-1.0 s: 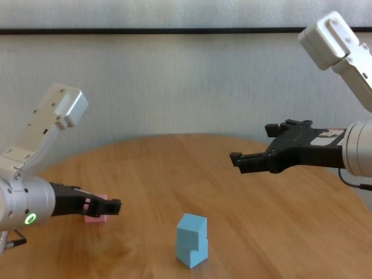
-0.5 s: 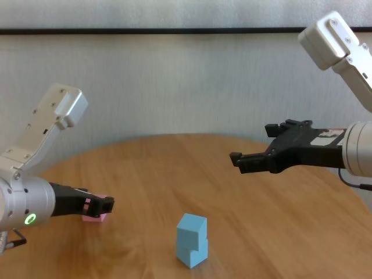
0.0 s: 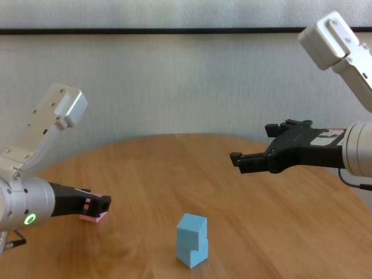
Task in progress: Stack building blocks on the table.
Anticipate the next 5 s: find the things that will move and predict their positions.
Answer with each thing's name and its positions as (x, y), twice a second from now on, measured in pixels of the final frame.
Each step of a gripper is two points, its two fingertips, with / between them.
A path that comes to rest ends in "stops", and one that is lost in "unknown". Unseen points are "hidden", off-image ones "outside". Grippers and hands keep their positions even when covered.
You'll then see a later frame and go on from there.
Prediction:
pink cube: (94, 208) (111, 188) (128, 168) (171, 164) (193, 194) (194, 210) (192, 212) stops
robot's left gripper: (95, 190)/(110, 196) (104, 173)/(119, 180) (132, 147)/(145, 156) (176, 148)/(190, 158) (196, 170)/(210, 180) (199, 183)/(212, 195) (199, 190)/(212, 201) (195, 192)/(209, 203) (196, 192)/(209, 203) stops

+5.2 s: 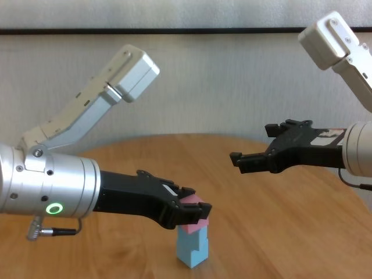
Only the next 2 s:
robot's left gripper: (199, 190)/(213, 202) (201, 190)/(216, 203) (196, 181)/(221, 200) (166, 138)/(202, 157) (127, 117)/(168, 131)

